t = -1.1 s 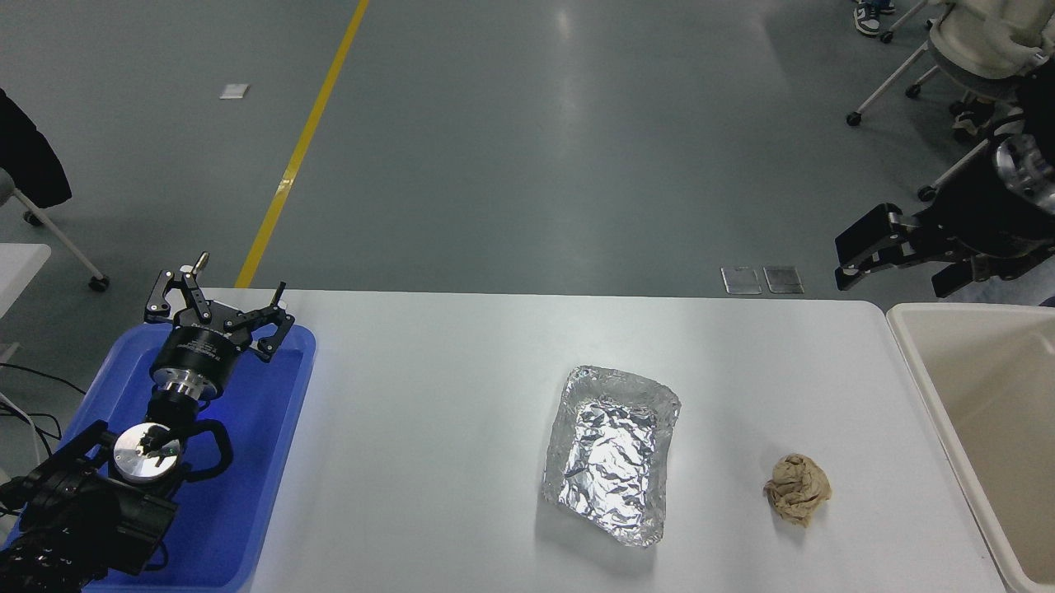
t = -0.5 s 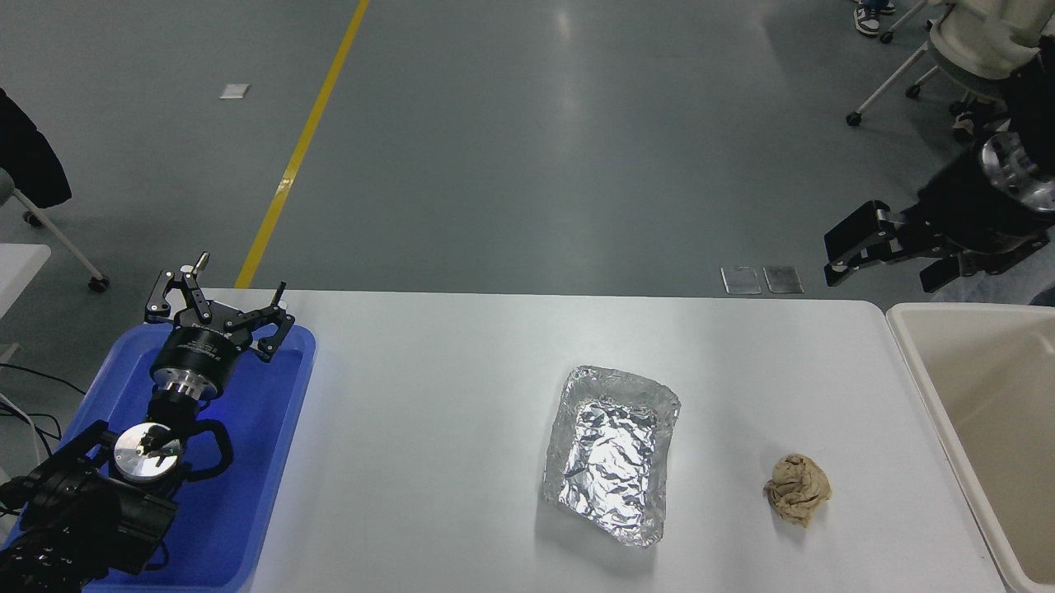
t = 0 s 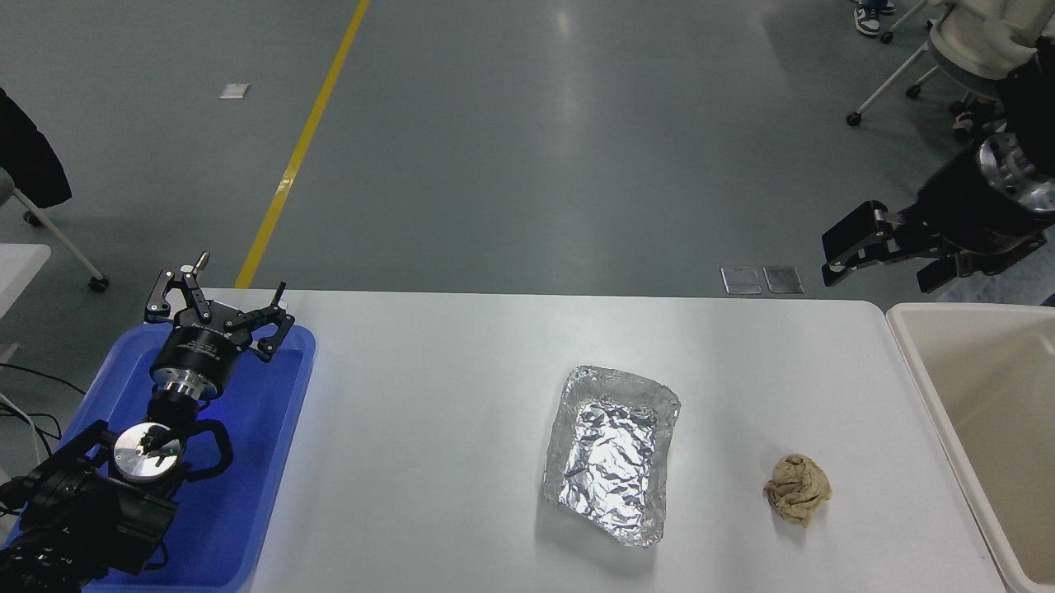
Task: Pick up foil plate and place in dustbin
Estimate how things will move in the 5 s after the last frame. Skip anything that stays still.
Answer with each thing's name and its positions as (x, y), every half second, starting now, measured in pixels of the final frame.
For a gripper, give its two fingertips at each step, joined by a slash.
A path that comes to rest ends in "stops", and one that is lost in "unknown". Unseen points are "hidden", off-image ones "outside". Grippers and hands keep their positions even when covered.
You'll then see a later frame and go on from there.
aluminum foil tray: (612, 455) (612, 455) (612, 455) (612, 455) (612, 455) (612, 455) (612, 455) (613, 455) (621, 452) (649, 404) (699, 311)
robot's right gripper: (837, 280)/(927, 285) (839, 284)/(929, 290) (833, 285)/(922, 292) (802, 350)/(884, 358) (726, 403)/(794, 415) (677, 433)/(738, 453) (657, 460)/(714, 484) (647, 467)/(692, 485) (664, 476)/(664, 476) (682, 441)/(682, 441) (736, 329)/(736, 329)

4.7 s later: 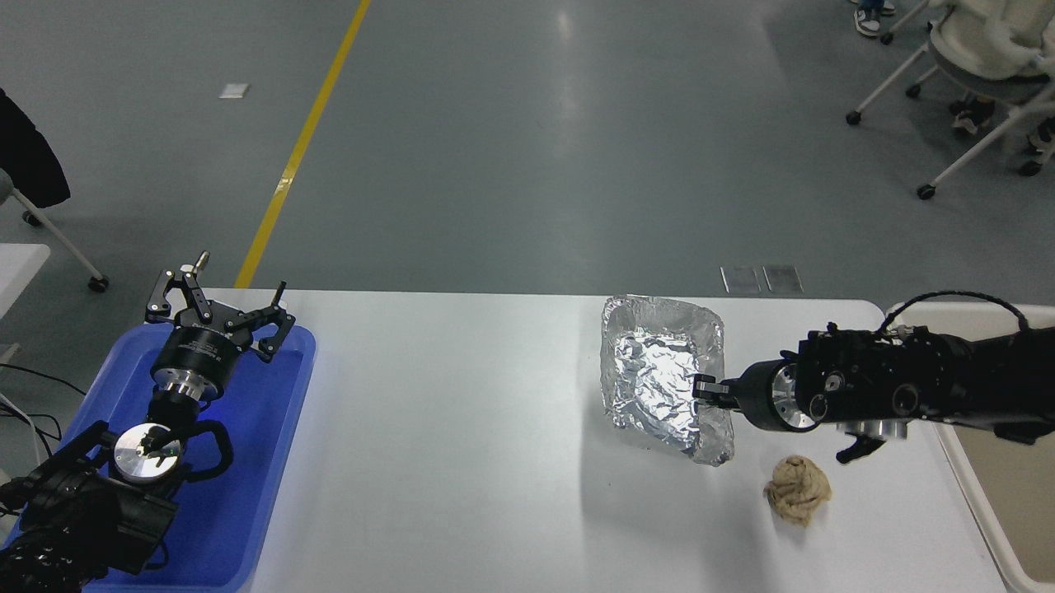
aluminum foil tray: (664, 376) (723, 268) (784, 183) (855, 193) (999, 239) (1053, 306) (1053, 369) (1053, 420) hidden hidden hidden
robot's right gripper: (702, 401)/(702, 401) (767, 279)/(767, 279) (820, 202)/(820, 202) (900, 217)/(900, 217) outside outside outside outside outside (1024, 280)/outside (870, 205)/(932, 235)

